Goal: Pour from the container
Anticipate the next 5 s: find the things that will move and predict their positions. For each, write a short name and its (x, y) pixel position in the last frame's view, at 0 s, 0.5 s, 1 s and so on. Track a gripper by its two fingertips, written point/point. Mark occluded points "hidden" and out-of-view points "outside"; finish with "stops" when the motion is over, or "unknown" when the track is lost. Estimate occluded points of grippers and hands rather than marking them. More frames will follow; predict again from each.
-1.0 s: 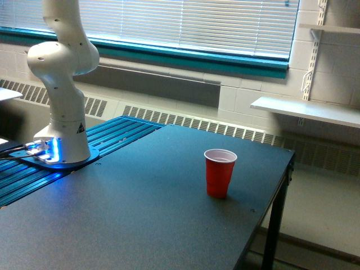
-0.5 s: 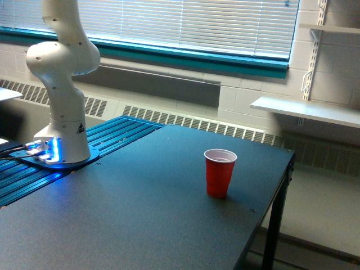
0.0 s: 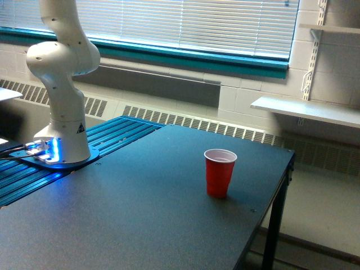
clear plastic cup: hidden (267, 0) (249, 24) (232, 48) (218, 71) (205, 89) (201, 100) (197, 108) (196, 116) (196, 120) (195, 124)
brown almonds: hidden (258, 7) (240, 34) (223, 60) (209, 82) (197, 98) (192, 108) (190, 116) (188, 124) (188, 127) (189, 130)
gripper: outside outside (248, 21)/(248, 22) (227, 57)/(228, 57) (215, 77)/(215, 78) (203, 95)/(203, 95) (198, 105)/(198, 105) (195, 112)/(195, 113) (193, 120)/(193, 120) (194, 123)/(193, 123) (192, 126)/(192, 127)

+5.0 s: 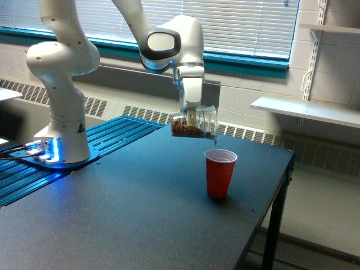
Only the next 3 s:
clear plastic cup: (195, 124) (196, 125) (197, 126) (199, 127) stops
brown almonds: (189, 130) (191, 132) (193, 132) (195, 133) (197, 134) (201, 138) (216, 150)
gripper: (192, 126)/(192, 127) (193, 128)/(193, 129) (195, 128)/(195, 128) (195, 128)/(195, 129) (198, 129)/(197, 129) stops

